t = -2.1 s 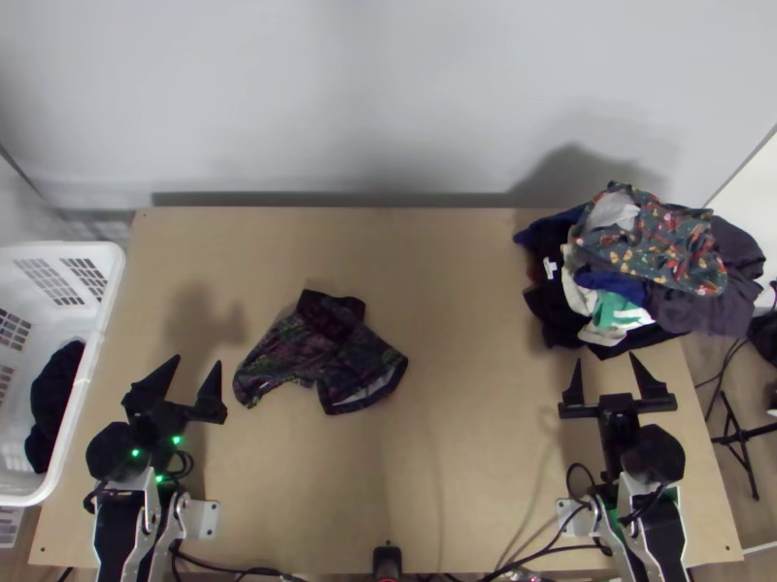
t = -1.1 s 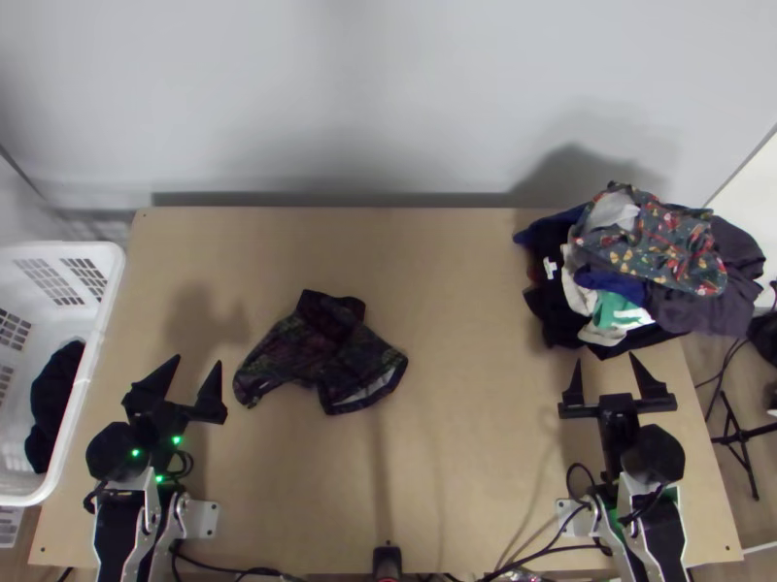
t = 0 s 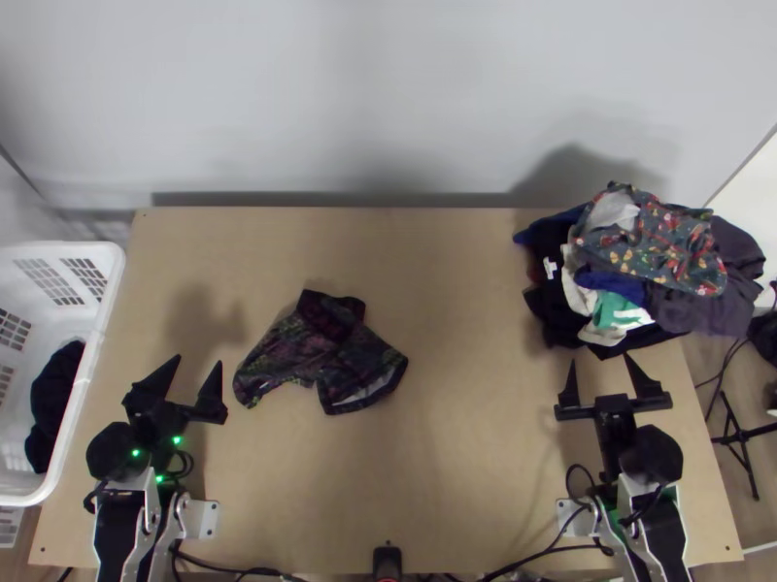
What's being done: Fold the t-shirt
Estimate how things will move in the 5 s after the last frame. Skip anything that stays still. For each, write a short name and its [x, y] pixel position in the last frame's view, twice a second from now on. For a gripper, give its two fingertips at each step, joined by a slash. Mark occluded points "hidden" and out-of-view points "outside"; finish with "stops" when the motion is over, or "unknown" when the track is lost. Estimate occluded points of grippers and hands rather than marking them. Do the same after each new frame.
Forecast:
dark patterned boxer shorts: [323, 353] [323, 353] [323, 353] [323, 353] [323, 353] [323, 353] [323, 353] [323, 353] [323, 353] [323, 351] [318, 335]
robot's left gripper: [187, 359]/[229, 367] [187, 359]/[229, 367] [187, 359]/[229, 367] [190, 359]/[231, 368] [190, 354]/[233, 366] [157, 305]/[204, 315] [221, 280]/[263, 302] [283, 295]/[316, 322] [305, 317]/[332, 344] [317, 334]/[323, 341] [285, 287]/[290, 291]
robot's right gripper: [568, 360]/[622, 350] [563, 360]/[616, 350] [557, 360]/[609, 350] [549, 363]/[599, 351] [570, 344]/[626, 333] [597, 278]/[663, 265] [577, 263]/[641, 240] [561, 275]/[620, 252] [569, 274]/[630, 253] [575, 275]/[638, 255] [570, 293]/[630, 271]

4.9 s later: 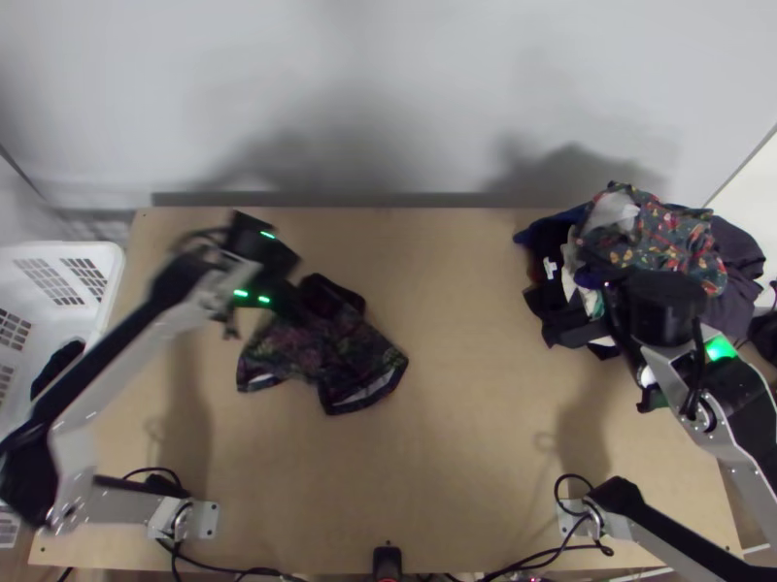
dark patterned boxer shorts: [324, 346] [315, 344] [332, 388] [333, 386] [333, 385] [334, 384] [334, 384] [335, 384] [340, 397] [346, 413] [340, 424]
robot's left gripper: [295, 295]/[300, 299] [282, 297]/[286, 303] [343, 331]/[346, 337] [305, 328]/[309, 333] [232, 337]/[253, 358] [270, 353]/[299, 374] [285, 350]/[300, 360] [297, 357]/[298, 358] [298, 297]/[299, 298] [353, 340]/[354, 341] [297, 397]/[298, 398]
robot's right gripper: [572, 290]/[633, 269] [525, 316]/[576, 289] [476, 338]/[517, 305] [512, 346]/[557, 318] [498, 352]/[541, 321] [494, 351]/[536, 319] [498, 349]/[540, 318] [500, 352]/[542, 321] [497, 355]/[539, 324] [477, 352]/[517, 323] [441, 368]/[474, 337]

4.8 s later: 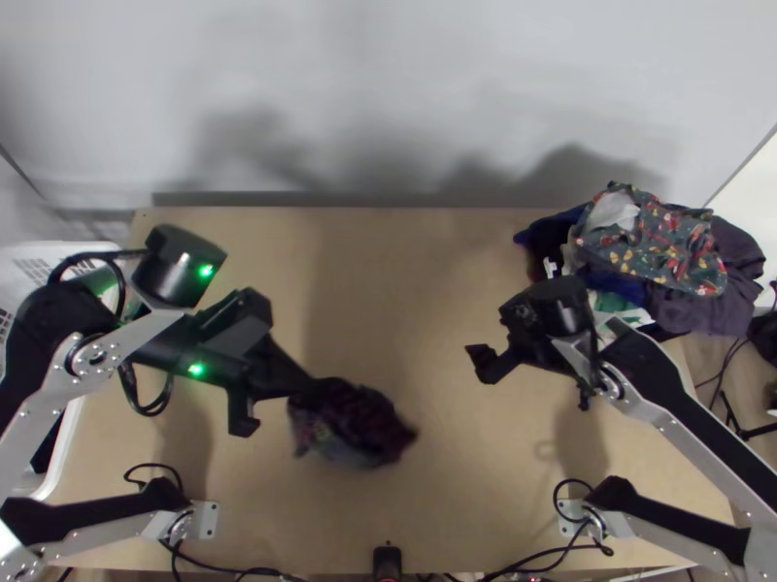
dark patterned boxer shorts: [350, 423] [327, 426] [320, 419] [315, 413] [311, 410] [305, 404] [305, 392] [323, 404] [343, 419] [359, 399] [369, 359]
robot's left gripper: [315, 390]/[316, 391] [279, 372]/[279, 373] [267, 361]/[268, 361] [258, 360]/[259, 361] [256, 357]/[257, 358] [252, 357]/[253, 357] [239, 352]/[239, 353] [233, 347]/[234, 348] [254, 400]/[254, 401] [295, 339]/[296, 339] [309, 271]/[309, 272]
robot's right gripper: [461, 351]/[498, 322] [411, 394]/[438, 360] [371, 412]/[392, 380] [344, 432]/[362, 401] [332, 435]/[348, 404] [334, 420]/[339, 411] [347, 391]/[347, 391] [400, 388]/[400, 387] [429, 441]/[429, 440] [412, 374]/[412, 373] [414, 302]/[415, 301]

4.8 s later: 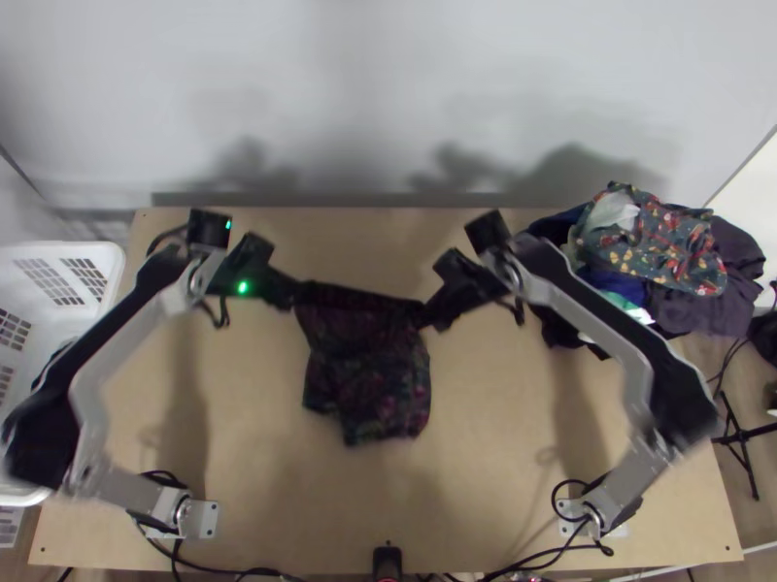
dark patterned boxer shorts: [367, 360] [372, 358] [377, 355] [381, 354] [379, 362] [378, 370] [376, 373] stops
robot's left gripper: [304, 291]/[304, 291] [321, 273]/[321, 273] [324, 294]/[324, 295] [325, 351]/[325, 351] [315, 384]/[315, 385] [334, 385]/[342, 405] [314, 363]/[329, 393] [306, 339]/[327, 361] [313, 347]/[333, 371] [308, 342]/[329, 368] [304, 337]/[325, 363]
robot's right gripper: [413, 319]/[414, 318] [416, 290]/[416, 289] [411, 293]/[412, 293] [422, 334]/[422, 334] [433, 371]/[434, 370] [419, 399]/[439, 380] [433, 394]/[457, 372] [428, 360]/[452, 344] [422, 350]/[444, 337] [414, 352]/[436, 342] [392, 374]/[411, 362]

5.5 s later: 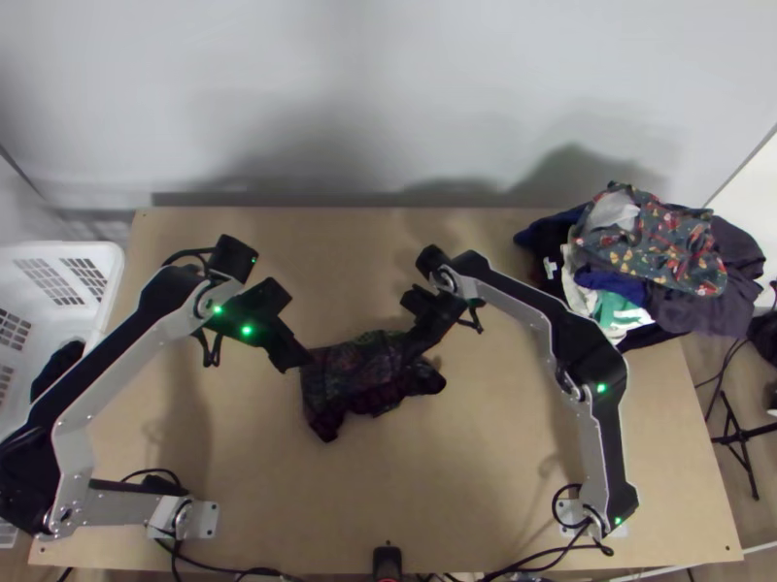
dark patterned boxer shorts: [368, 378] [359, 373] [328, 398] [305, 415] [300, 418] [299, 421] [299, 424] [293, 429] [288, 433] stops
robot's left gripper: [290, 339]/[312, 365] [272, 336]/[295, 363] [253, 342]/[277, 368] [243, 356]/[266, 381] [225, 362]/[249, 385] [272, 384]/[290, 415] [291, 398]/[311, 426] [254, 410]/[275, 439] [233, 402]/[258, 430] [215, 411]/[242, 439] [207, 414]/[235, 440]
robot's right gripper: [401, 362]/[402, 362] [378, 355]/[379, 354] [322, 408]/[322, 407] [285, 444]/[295, 414] [276, 434]/[287, 393] [341, 385]/[358, 358] [365, 387]/[383, 362] [370, 398]/[387, 372] [338, 403]/[354, 379] [301, 410]/[315, 389] [287, 441]/[299, 418]

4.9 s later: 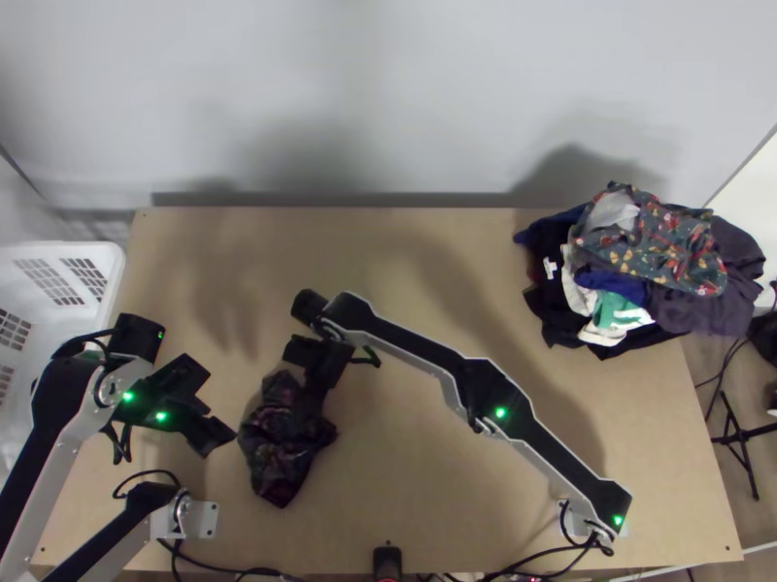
dark patterned boxer shorts: [285, 436] [282, 435] [278, 434] [326, 384] [407, 300] [488, 217] [581, 181] [644, 178] [660, 224] [661, 234] [659, 236]
green floral garment: [652, 243] [652, 243] [652, 243] [652, 243] [652, 243] [652, 243] [652, 244] [650, 249] [643, 259] [642, 263] [642, 266]
robot's left gripper: [209, 415]/[236, 442] [204, 411]/[233, 437] [200, 413]/[230, 439] [204, 408]/[232, 435] [210, 398]/[237, 424] [215, 395]/[242, 419] [218, 400]/[244, 424] [222, 404]/[246, 430] [223, 411]/[247, 437] stops
robot's right gripper: [288, 436]/[300, 414] [287, 450]/[298, 427] [289, 435]/[290, 434] [304, 362]/[305, 361] [375, 277]/[375, 277] [491, 198]/[491, 198] [595, 146]/[596, 146] [685, 150]/[686, 150] [677, 248]/[678, 248] [671, 261]/[692, 270] [726, 209]/[759, 216]

